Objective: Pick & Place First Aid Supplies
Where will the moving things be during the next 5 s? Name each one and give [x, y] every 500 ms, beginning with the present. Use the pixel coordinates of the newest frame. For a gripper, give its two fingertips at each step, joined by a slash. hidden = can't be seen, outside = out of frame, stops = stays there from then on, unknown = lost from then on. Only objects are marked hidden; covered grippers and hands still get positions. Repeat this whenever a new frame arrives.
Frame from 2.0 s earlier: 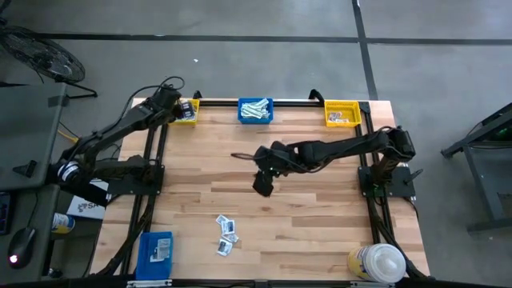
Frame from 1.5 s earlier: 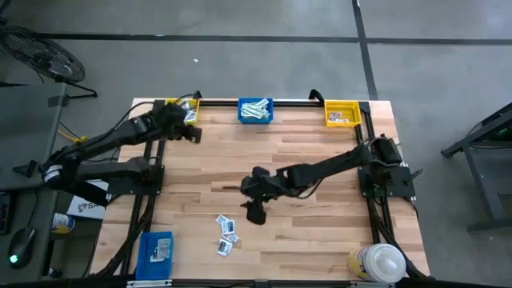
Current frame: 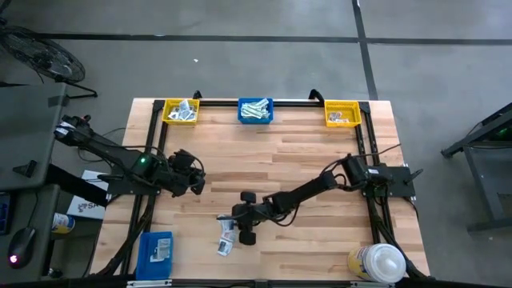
blue and white wipe packet: [228, 226] [230, 226] [230, 222] [230, 205] [230, 190] [230, 189] [228, 187] [226, 184] [206, 196] [164, 235] [160, 242]
robot's left gripper: [202, 170]/[205, 173] [202, 171]/[206, 174] [204, 173]/[207, 176] [220, 182]/[221, 187] [225, 184]/[225, 189] [225, 183]/[225, 188] [225, 183]/[225, 188] [225, 185]/[225, 185] [206, 195]/[206, 195] [166, 234]/[166, 234] [150, 248]/[150, 248]
robot's right gripper: [238, 225]/[238, 219] [237, 224]/[237, 223] [234, 218]/[234, 218] [237, 199]/[237, 199] [240, 187]/[240, 187] [237, 185]/[237, 185] [233, 183]/[233, 183] [234, 181]/[234, 180] [262, 162]/[265, 155] [272, 161]/[275, 155] [271, 161]/[275, 155]

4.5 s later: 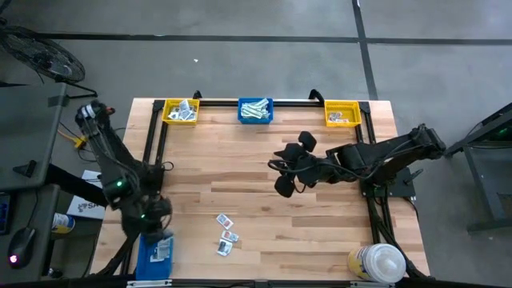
blue and white wipe packet: [164, 235] [160, 242] [155, 249] [153, 252] stops
robot's left gripper: [166, 234]/[166, 234] [150, 248]/[150, 248] [150, 246]/[152, 254] [175, 227]/[179, 234] [214, 208]/[216, 217] [219, 211]/[220, 214] [221, 216]/[221, 216] [221, 218]/[221, 218] [224, 219]/[224, 219] stops
robot's right gripper: [272, 161]/[275, 155] [271, 161]/[275, 155] [263, 182]/[265, 175] [262, 187]/[265, 181] [267, 204]/[269, 198] [271, 210]/[273, 204] [271, 209]/[273, 203] [271, 208]/[273, 202] [268, 216]/[270, 210] [252, 233]/[250, 227] [248, 227]/[244, 218]

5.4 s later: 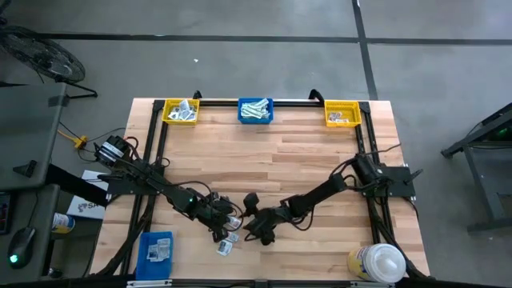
red and white ointment packet: [233, 222] [233, 222] [233, 222] [233, 222] [233, 222] [233, 222] [233, 222] [233, 222] [233, 222] [233, 222] [238, 212]
robot's right gripper: [244, 228]/[239, 219] [240, 228]/[236, 219] [244, 224]/[241, 215] [243, 218]/[240, 210] [244, 220]/[243, 220] [244, 222]/[244, 222] [244, 225]/[243, 223] [243, 235]/[240, 226] [241, 230]/[239, 224] [241, 226]/[241, 226] [242, 226]/[242, 226]

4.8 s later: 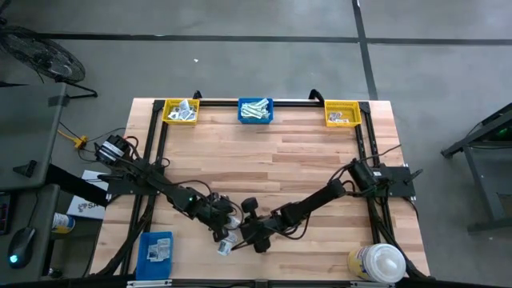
red and white ointment packet: [233, 222] [246, 197] [257, 177] hidden hidden hidden hidden hidden [337, 117] stops
robot's left gripper: [229, 219]/[229, 221] [217, 203]/[220, 210] [210, 181]/[212, 187] [206, 165]/[209, 171] [199, 155]/[202, 162] [195, 154]/[198, 160] [195, 154]/[198, 161] [196, 158]/[198, 165] [207, 187]/[208, 194] [216, 222]/[218, 228] [217, 244]/[221, 247]
robot's right gripper: [240, 226]/[240, 226] [246, 219]/[246, 219] [264, 172]/[264, 172] [304, 127]/[304, 127] [328, 113]/[328, 113] [338, 115]/[338, 115] [334, 113]/[339, 113] [309, 121]/[314, 120] [269, 143]/[273, 140] [262, 185]/[264, 181] [267, 201]/[269, 196]

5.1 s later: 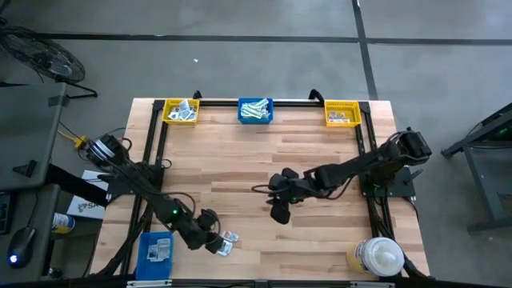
white packet with dark label: [225, 247] [225, 247] [227, 249] [226, 249] [224, 244] hidden hidden [183, 111] [182, 112] hidden hidden
robot's left gripper: [217, 244]/[221, 247] [216, 243]/[221, 245] [221, 246]/[225, 249] [222, 245]/[222, 245] [223, 249]/[223, 249] [205, 208]/[205, 208] [191, 148]/[191, 148] [184, 111]/[184, 111] [175, 103]/[175, 103] [172, 105]/[172, 105] [171, 105]/[176, 107]
robot's right gripper: [267, 203]/[269, 197] [269, 205]/[270, 200] [270, 207]/[272, 201] [271, 208]/[273, 202] [272, 209]/[273, 203] [272, 208]/[274, 202] [271, 200]/[274, 195] [269, 187]/[272, 182] [268, 176]/[271, 171] stops

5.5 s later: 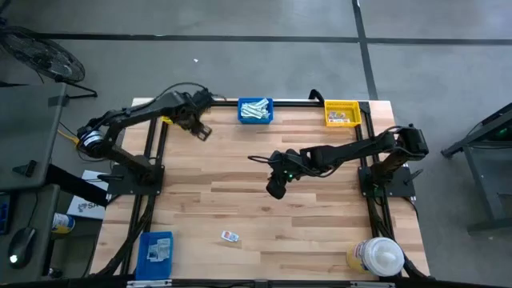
red and white ointment packet: [230, 236] [230, 236] [230, 236] [230, 236] [230, 236] [229, 236] [229, 236] [230, 234] [238, 224] [252, 207] [258, 200]
robot's left gripper: [190, 124]/[195, 127] [204, 159]/[209, 163] [218, 204]/[220, 210] [222, 225]/[222, 232] [226, 226]/[226, 232] [225, 225]/[225, 232] [222, 229]/[222, 233] [223, 231]/[223, 231] [237, 224]/[237, 224] [252, 200]/[252, 200] [253, 195]/[253, 195]
robot's right gripper: [269, 180]/[272, 176] [282, 189]/[285, 185] [290, 202]/[293, 196] [292, 205]/[294, 199] [293, 207]/[295, 202] [294, 208]/[296, 202] [294, 207]/[296, 202] [292, 209]/[294, 203] [281, 214]/[283, 208] [267, 221]/[268, 214] [262, 209]/[264, 203]

